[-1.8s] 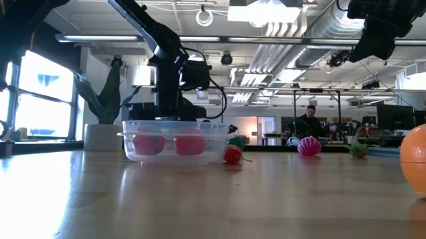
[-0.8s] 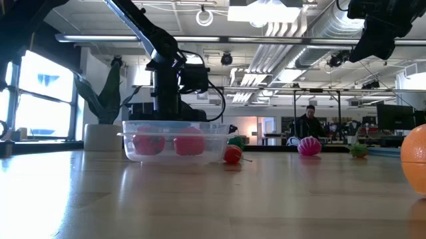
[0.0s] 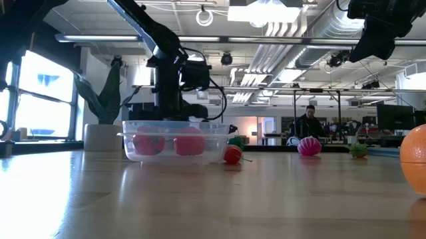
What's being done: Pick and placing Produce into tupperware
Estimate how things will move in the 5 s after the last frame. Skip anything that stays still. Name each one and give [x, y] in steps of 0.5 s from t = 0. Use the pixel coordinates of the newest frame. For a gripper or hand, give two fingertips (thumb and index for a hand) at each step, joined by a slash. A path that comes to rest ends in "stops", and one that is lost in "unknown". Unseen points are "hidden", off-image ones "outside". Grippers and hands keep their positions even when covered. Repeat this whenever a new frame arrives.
toy strawberry: hidden hidden [158, 110] [159, 115] [160, 124] [161, 134] [156, 144] stops
green toy watermelon: [236, 145] [236, 145] [236, 145] [236, 145] [236, 145] [236, 145] [236, 145] [236, 145] [236, 145] [236, 145] [222, 144]
robot's left gripper: [164, 151]/[172, 151] [170, 96]/[178, 94] [158, 95]/[167, 95] [154, 135]/[164, 134] [151, 145]/[162, 144] [149, 144]/[164, 144] [167, 123]/[180, 122] [222, 74]/[232, 70] [250, 104]/[259, 99] [231, 120]/[241, 118] [236, 137]/[246, 134]

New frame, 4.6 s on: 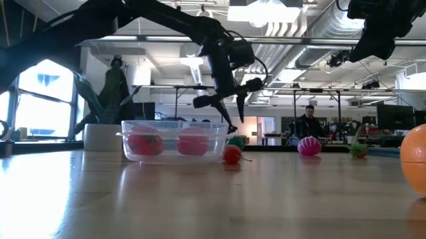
green toy watermelon: [236, 145] [218, 144] [208, 144] hidden hidden hidden hidden hidden hidden hidden hidden
human hand: outside outside outside outside outside outside [223, 56]/[174, 78] [222, 87]/[174, 102] [215, 105]/[172, 115] [207, 106]/[166, 117] [204, 98]/[164, 110]
robot's left gripper: [232, 126]/[242, 123] [236, 137]/[245, 135] [229, 134]/[239, 132] [204, 124]/[213, 123] [200, 125]/[210, 124] [196, 131]/[213, 129] [196, 139]/[213, 137] [195, 145]/[212, 144] [195, 147]/[211, 146] stops

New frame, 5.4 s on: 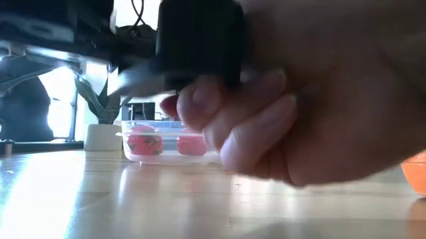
green toy watermelon: hidden [198, 87] [224, 97] [280, 145] [301, 145] [299, 146] stops
robot's left gripper: [194, 147]/[208, 146] [186, 110]/[201, 110] [194, 76]/[219, 75] [165, 85]/[197, 89] [187, 89]/[209, 92] [218, 89]/[240, 87] [228, 122]/[251, 115] [241, 127]/[252, 125] [243, 125]/[249, 127] [246, 136]/[252, 135] [244, 145]/[251, 145]

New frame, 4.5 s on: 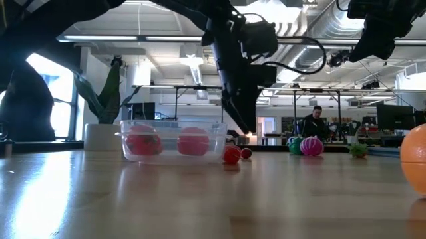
dark red cherry: [246, 153] [246, 153] [246, 153] [244, 153] [238, 153] hidden hidden hidden hidden hidden hidden
robot's left gripper: [246, 136]/[252, 135] [244, 145]/[251, 145] [245, 144]/[250, 145] [243, 144]/[248, 146] [242, 149]/[247, 151] [236, 147]/[242, 149] [227, 144]/[239, 145] [228, 146]/[240, 146] [228, 151]/[240, 151] [228, 154]/[240, 155] [228, 154]/[240, 155]

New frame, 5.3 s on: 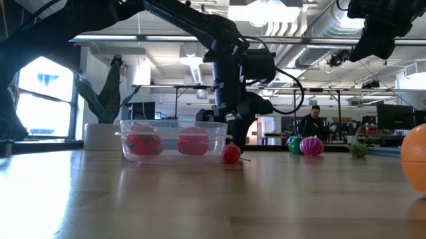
dark red cherry: hidden hidden hidden hidden hidden hidden [208, 79] [205, 102] [201, 131] [203, 134] [209, 154]
robot's left gripper: [227, 154]/[239, 155] [228, 154]/[238, 155] [231, 154]/[237, 155] [231, 154]/[237, 155] [231, 152]/[236, 152] [223, 114]/[228, 113] [211, 79]/[214, 78] [195, 120]/[198, 120] [198, 130]/[201, 130] [200, 130]/[204, 131] [202, 126]/[208, 126]

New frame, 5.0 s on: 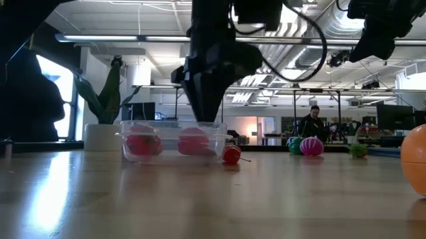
clear plastic container: [174, 142] [174, 142] [169, 142] [161, 142] [153, 142] [150, 142] stops
red toy tomato: [142, 140] [142, 140] [139, 140] [134, 140] [121, 139] [118, 140] stops
pinkish red toy apple: [193, 141] [193, 141] [191, 141] [187, 141] [183, 141] stops
toy strawberry: [154, 146] [154, 146] [151, 146] [146, 147] [141, 147] stops
dark red cherry: [209, 154] [209, 154] [205, 154] [198, 154] [191, 154] [187, 154] stops
robot's left gripper: [202, 126]/[208, 126] [247, 97]/[253, 95] [244, 130]/[250, 130] [229, 141]/[233, 141] [218, 140]/[221, 141] [216, 140]/[219, 140] [246, 128]/[253, 128] [239, 130]/[246, 131] [236, 142]/[244, 143] [233, 152]/[241, 154] [230, 152]/[237, 153]

